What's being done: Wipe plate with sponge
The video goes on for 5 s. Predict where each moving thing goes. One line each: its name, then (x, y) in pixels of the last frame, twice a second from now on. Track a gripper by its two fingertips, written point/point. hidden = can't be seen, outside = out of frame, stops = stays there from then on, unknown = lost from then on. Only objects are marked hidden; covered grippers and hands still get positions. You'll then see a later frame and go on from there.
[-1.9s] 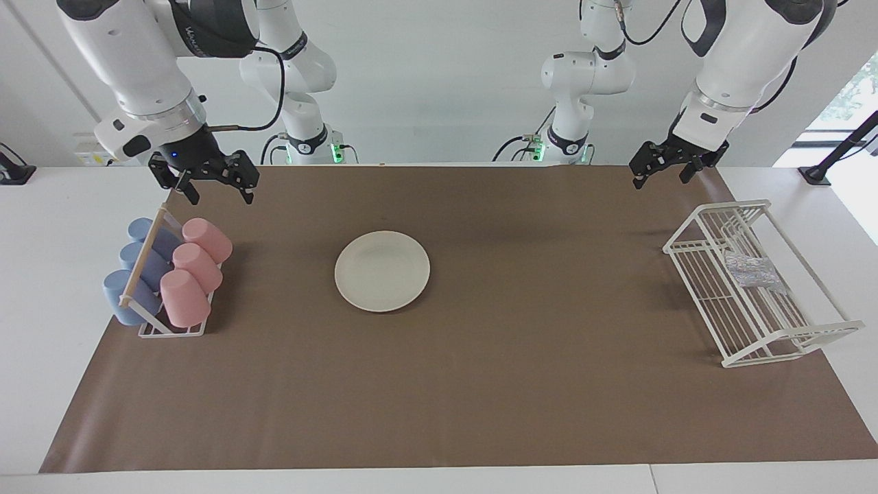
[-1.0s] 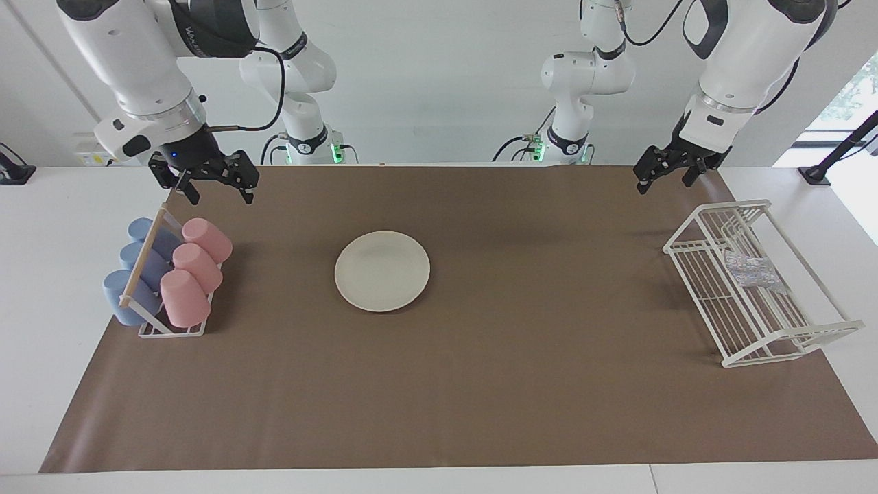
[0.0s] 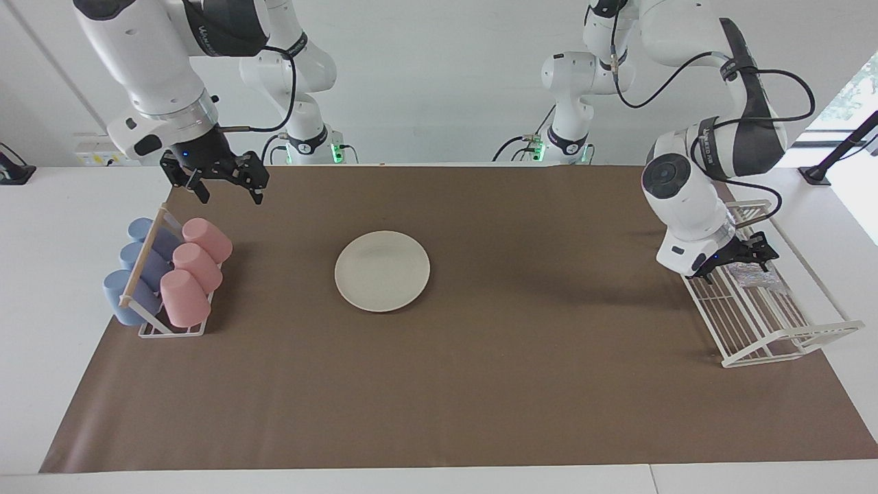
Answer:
silver mesh sponge: (753, 272) (753, 272) (753, 272) (759, 276) (761, 276) (740, 264) (680, 250) (584, 206) (492, 185) (463, 187) (444, 188)
robot's left gripper: (714, 281)/(765, 268) (731, 291)/(782, 278) (732, 292)/(778, 272) (744, 287)/(764, 278) (748, 283)/(753, 281) (744, 267)/(747, 266) (638, 236)/(640, 235) (577, 206)/(578, 206) (491, 182)/(491, 182) (455, 190)/(456, 191) (457, 191)/(457, 192)
robot's right gripper: (206, 200)/(255, 201) (218, 199)/(268, 201) (224, 198)/(273, 200) (226, 199)/(275, 201) (230, 198)/(279, 200) (230, 197)/(279, 201) (236, 188)/(281, 199) (289, 170)/(314, 193) (354, 175)/(364, 203) (403, 156)/(415, 183) (407, 168)/(416, 194)

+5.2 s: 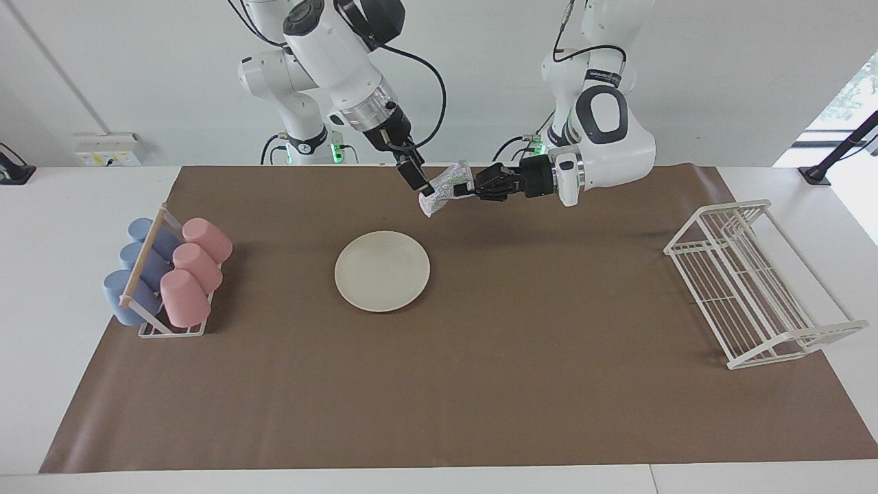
silver mesh sponge: (444, 188) (444, 188) (444, 187) (444, 187) (440, 192) (427, 215) (403, 260) (402, 265) (394, 268) (386, 272) (386, 272)
robot's left gripper: (457, 191)/(457, 192) (456, 190)/(457, 191) (456, 188)/(456, 188) (455, 186)/(456, 187) (456, 179)/(459, 190) (474, 183)/(482, 201) (524, 204)/(546, 214) (583, 192)/(620, 195) (627, 171)/(672, 168) (632, 189)/(676, 184) (628, 192)/(672, 188)
robot's right gripper: (415, 168)/(424, 196) (428, 166)/(438, 194) (435, 177)/(445, 203) (442, 191)/(445, 200) (441, 195)/(443, 198) (424, 224)/(426, 227) (403, 263)/(405, 266) (398, 272)/(400, 274) (388, 276)/(389, 279) (373, 282)/(375, 284) (366, 285)/(368, 287)

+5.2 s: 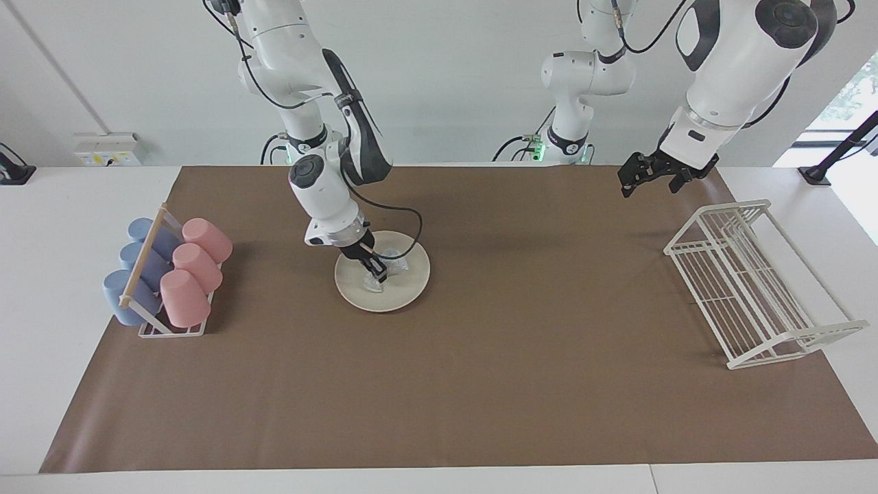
silver mesh sponge: (386, 272) (401, 264) (388, 269) (381, 271) (411, 258) (399, 251) (408, 223) (440, 198) (457, 193) stops
robot's left gripper: (628, 192)/(672, 188) (627, 193)/(669, 189) (619, 195)/(660, 192) (589, 196)/(617, 200) (563, 189)/(585, 200) (560, 195)/(574, 211) (539, 191)/(550, 209) (502, 176)/(509, 197) (479, 172)/(486, 193) (472, 174)/(477, 190) (470, 181)/(470, 182)
robot's right gripper: (374, 281)/(377, 283) (401, 269)/(403, 271) (369, 282)/(371, 285) (381, 278)/(383, 280) (407, 265)/(410, 267) (397, 264)/(399, 267) (391, 233)/(394, 236) (441, 203)/(443, 206) stops

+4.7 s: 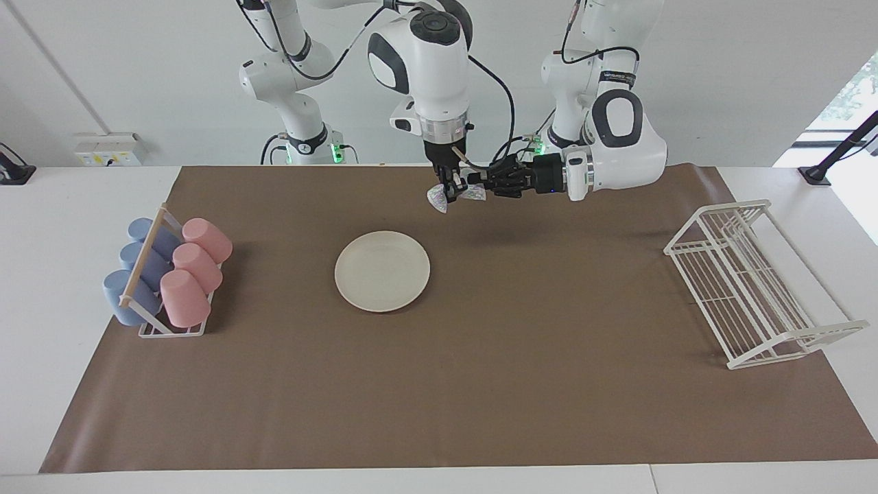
silver mesh sponge: (456, 193) (454, 193) (453, 190) (520, 215) (603, 224) (667, 228) (739, 243) (765, 262) (757, 274) stops
robot's left gripper: (470, 179)/(472, 185) (469, 181)/(469, 182) (478, 187)/(479, 188) (531, 202)/(532, 202) (605, 207)/(607, 207) (692, 202)/(695, 201) (753, 226)/(755, 224) (759, 252)/(761, 251) (744, 263)/(746, 262) (728, 278)/(751, 265) (715, 283)/(757, 259)
robot's right gripper: (449, 199)/(451, 202) (446, 201)/(448, 204) (388, 191)/(410, 210) (273, 172)/(314, 187) (230, 176)/(278, 182) (206, 179)/(255, 181) (188, 193)/(236, 193) (174, 192)/(222, 193) (173, 197)/(223, 197) (175, 197)/(224, 197) (182, 198)/(232, 197)

